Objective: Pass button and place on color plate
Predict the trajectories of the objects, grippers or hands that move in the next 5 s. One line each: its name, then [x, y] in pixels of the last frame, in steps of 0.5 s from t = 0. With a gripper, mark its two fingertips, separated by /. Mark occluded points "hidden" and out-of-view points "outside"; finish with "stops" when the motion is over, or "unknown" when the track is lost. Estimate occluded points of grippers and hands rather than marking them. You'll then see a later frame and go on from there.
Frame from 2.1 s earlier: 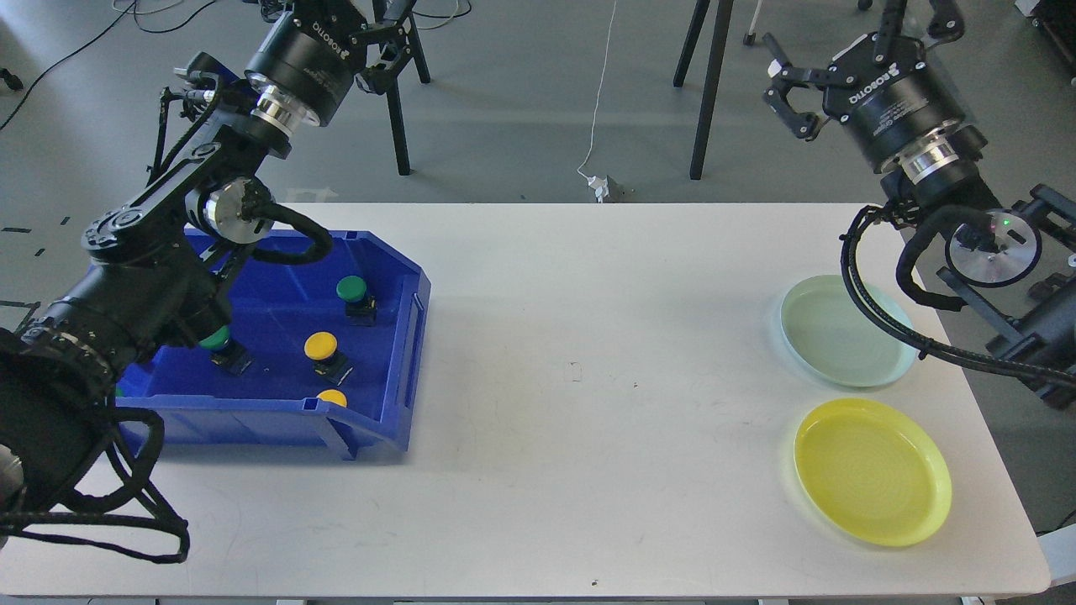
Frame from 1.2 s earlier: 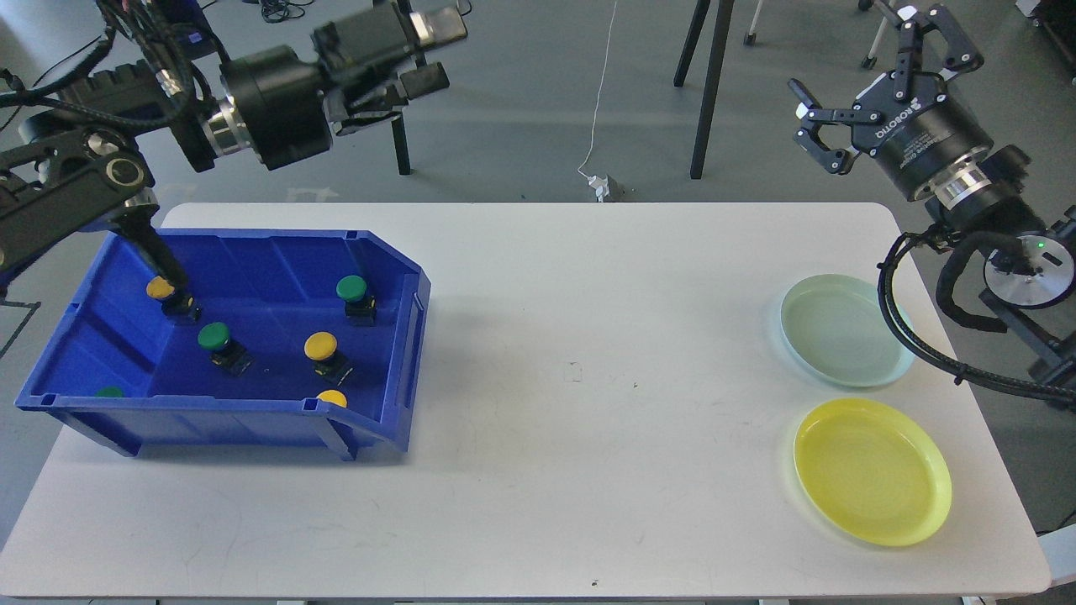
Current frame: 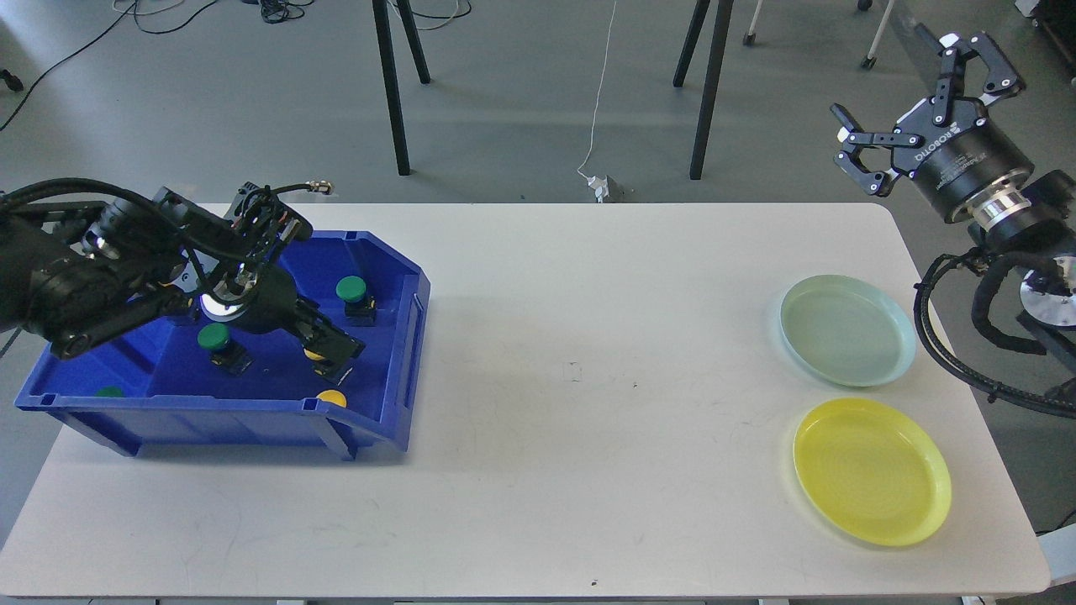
yellow push button: [328, 358] [331, 358] [331, 358] [399, 290] [497, 198] [560, 141] [558, 141] [558, 142] [556, 143] [602, 161] [840, 283]
robot's left gripper: [348, 348]/[303, 314] [327, 355]/[295, 332] [314, 348]/[307, 343] [328, 243]/[325, 241] [523, 159]/[521, 163] [526, 145]/[525, 150] [525, 145]/[524, 150] [525, 145]/[524, 150] [526, 140]/[522, 155] [513, 115]/[505, 168] [393, 167]/[365, 190]
robot's right gripper: [916, 33]/[838, 105] [915, 42]/[838, 112] [914, 57]/[838, 126] [923, 52]/[845, 120] [759, 107]/[719, 180] [637, 114]/[610, 185] [586, 105]/[561, 174] [567, 120]/[567, 120] [561, 118]/[561, 118] [578, 111]/[578, 111] [887, 270]/[887, 270]

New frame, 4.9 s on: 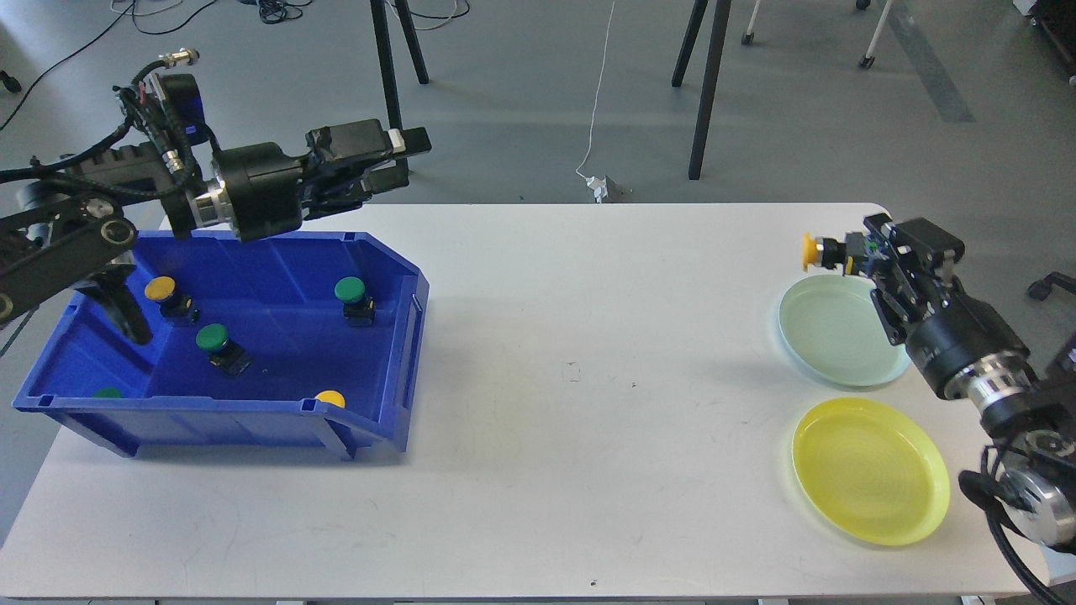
yellow push button: [839, 254] [847, 437] [855, 486] [854, 488] [862, 512] stops
green push button: [224, 350] [225, 352] [230, 352] [229, 350] [229, 350] [232, 351] [306, 258] [445, 79] [470, 88] [476, 93] [477, 96]
robot's left gripper: [427, 140]/[409, 178] [237, 283]/[186, 241] [235, 342]/[188, 303] [234, 356]/[186, 322] [234, 349]/[198, 327] [214, 341]/[207, 337] [275, 256]/[269, 252] [419, 82]/[418, 90] [440, 96]/[440, 104] stops
robot's right gripper: [853, 215]/[853, 215] [863, 437]/[863, 437] [875, 453]/[879, 463] [872, 435]/[891, 483] [870, 437]/[889, 485] [871, 435]/[889, 483] [931, 323]/[937, 372] [833, 81]/[817, 139] [596, 52]/[592, 114] [554, 21]/[557, 85] [512, 45]/[518, 104]

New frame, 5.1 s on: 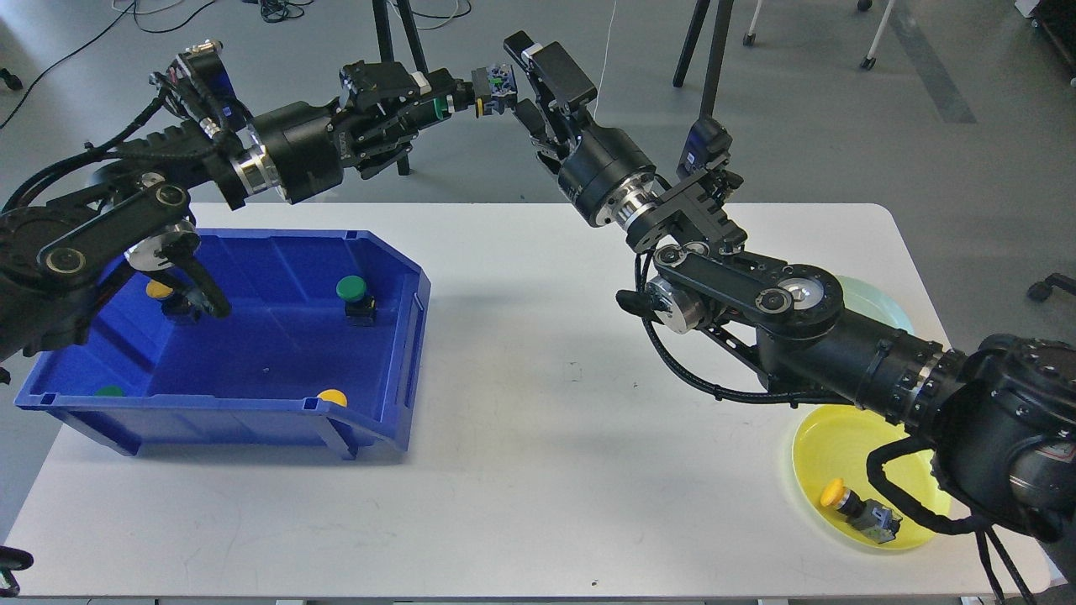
green push button: [477, 96] [479, 99] [482, 99] [542, 112] [686, 171] [821, 262] [875, 291] [862, 339] [843, 319] stops
robot's left gripper: [445, 101]/[444, 109] [448, 104]/[447, 112] [451, 101]/[449, 114] [452, 64]/[447, 125] [446, 64]/[442, 125] [442, 58]/[440, 121] stops
robot's right gripper: [510, 45]/[515, 102] [498, 47]/[501, 92] [493, 82]/[493, 83] [472, 97]/[472, 97] [800, 169]/[799, 169] [841, 258]/[841, 258] [900, 302]/[900, 302] [894, 327]/[861, 366] [887, 294]/[842, 346] [843, 149]/[789, 218] [852, 137]/[806, 216]

